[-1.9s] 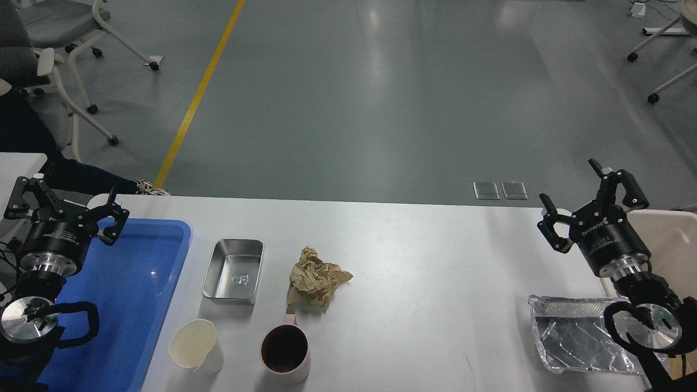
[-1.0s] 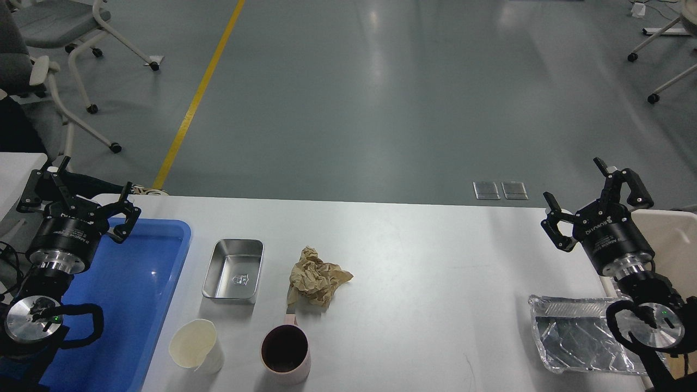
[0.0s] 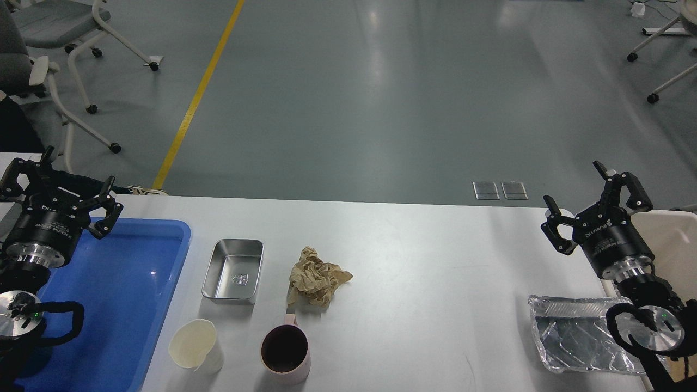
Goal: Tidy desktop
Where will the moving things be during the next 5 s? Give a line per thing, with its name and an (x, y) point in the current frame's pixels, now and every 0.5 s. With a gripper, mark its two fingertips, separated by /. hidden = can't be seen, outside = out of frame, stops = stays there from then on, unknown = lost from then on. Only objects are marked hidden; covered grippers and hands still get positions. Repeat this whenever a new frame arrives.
robot's left gripper: (56, 148)/(111, 176) (59, 145)/(106, 180) (51, 156)/(61, 202) (49, 189)/(27, 226) (64, 204)/(34, 234) (97, 212)/(69, 239) (160, 218)/(136, 241) (256, 256)/(228, 267) (282, 304)/(251, 305) (294, 323)/(260, 321) (297, 338)/(267, 334)

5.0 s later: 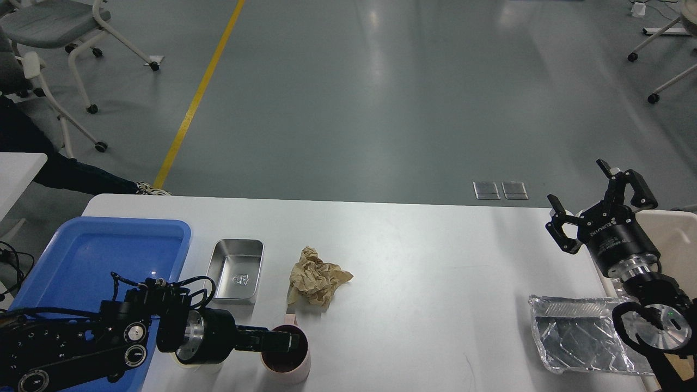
pink HOME mug: (285, 352) (289, 354) (297, 362) (305, 355) (292, 322) (187, 271) (93, 270) (81, 308) (80, 330) (80, 341) (81, 349)
robot's left gripper: (297, 338)/(267, 334) (291, 340)/(268, 337) (281, 350)/(275, 349) (286, 344)/(286, 344) (275, 304)/(275, 304) (166, 254)/(166, 254) (50, 259)/(50, 259) (44, 307)/(44, 307) (47, 321)/(46, 321) (35, 346)/(34, 347) (51, 347)/(49, 348)

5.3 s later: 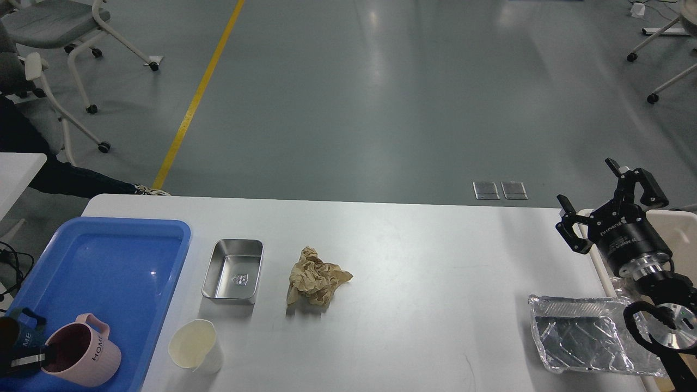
robot's left gripper: (53, 348)/(50, 348) (65, 337)/(20, 345) (67, 313)/(21, 328) (62, 251)/(19, 269) (84, 164)/(46, 178) (84, 162)/(44, 174) (126, 186)/(91, 200) (158, 215)/(127, 231) (193, 241)/(163, 257) (219, 262)/(190, 273) (217, 280)/(206, 283)

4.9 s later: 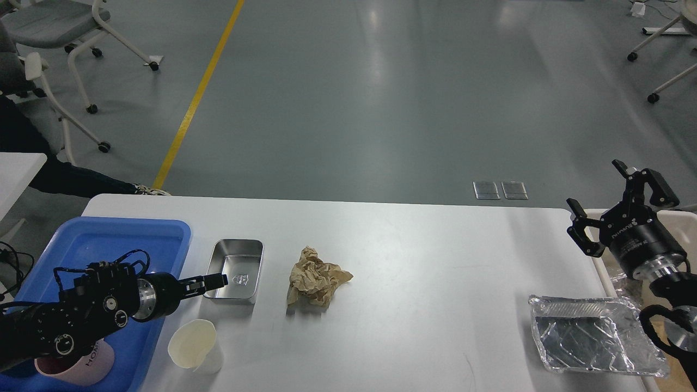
small steel container: (234, 270) (229, 263) (212, 241) (147, 216) (61, 208) (63, 227) (100, 243) (118, 265) (126, 275) stops
robot's left gripper: (221, 278)/(204, 282) (213, 284)/(213, 284) (193, 255)/(193, 255) (107, 228)/(107, 228) (35, 225)/(35, 225) (38, 245)/(37, 245) (79, 262)/(78, 262) (97, 281)/(94, 282) (116, 252)/(77, 268) (59, 133)/(41, 169) (61, 71)/(75, 118)

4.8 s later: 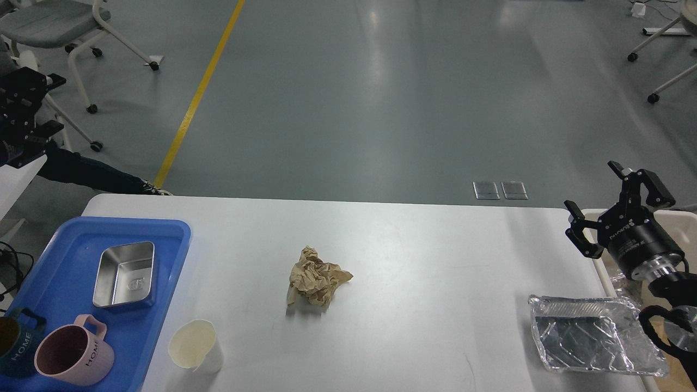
robot's left gripper: (56, 71)/(57, 115) (91, 94)/(113, 139) (102, 115)/(125, 157) (119, 123)/(142, 165) (130, 127)/(151, 168) (139, 136)/(160, 176) (125, 143)/(147, 181) (124, 149)/(146, 188) (122, 154)/(144, 192) (122, 161)/(143, 199) (120, 164)/(142, 201)
robot's right gripper: (608, 158)/(569, 194) (612, 144)/(585, 184) (617, 105)/(598, 145) (583, 140)/(585, 173) (601, 223)/(645, 229) (654, 234)/outside (660, 285)/outside (646, 312)/outside (622, 328)/(669, 331) (609, 330)/(655, 333) (608, 337)/(629, 338)

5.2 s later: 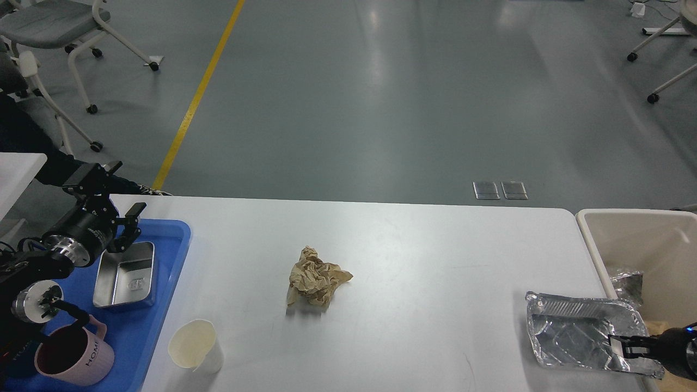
aluminium foil tray: (591, 334) (588, 332) (590, 325) (586, 294) (588, 268) (608, 267) (541, 259) (483, 265) (473, 267) (475, 268) (476, 273)
robot's left gripper: (120, 164)/(141, 201) (118, 164)/(140, 202) (118, 166)/(140, 203) (115, 168)/(136, 206) (111, 167)/(132, 205) (105, 170)/(126, 208) (104, 171)/(124, 209) (102, 168)/(122, 207) (93, 158)/(112, 199) (86, 148)/(108, 189) (2, 152)/(17, 199)
robot's right gripper: (609, 335)/(625, 335) (620, 333)/(620, 333) (622, 332)/(622, 332) (600, 299)/(600, 299) (615, 282)/(615, 282) (636, 274)/(636, 274) (567, 258)/(567, 258) (508, 256)/(508, 256) (500, 258)/(500, 258) (501, 258)/(501, 258) (503, 264)/(503, 264)

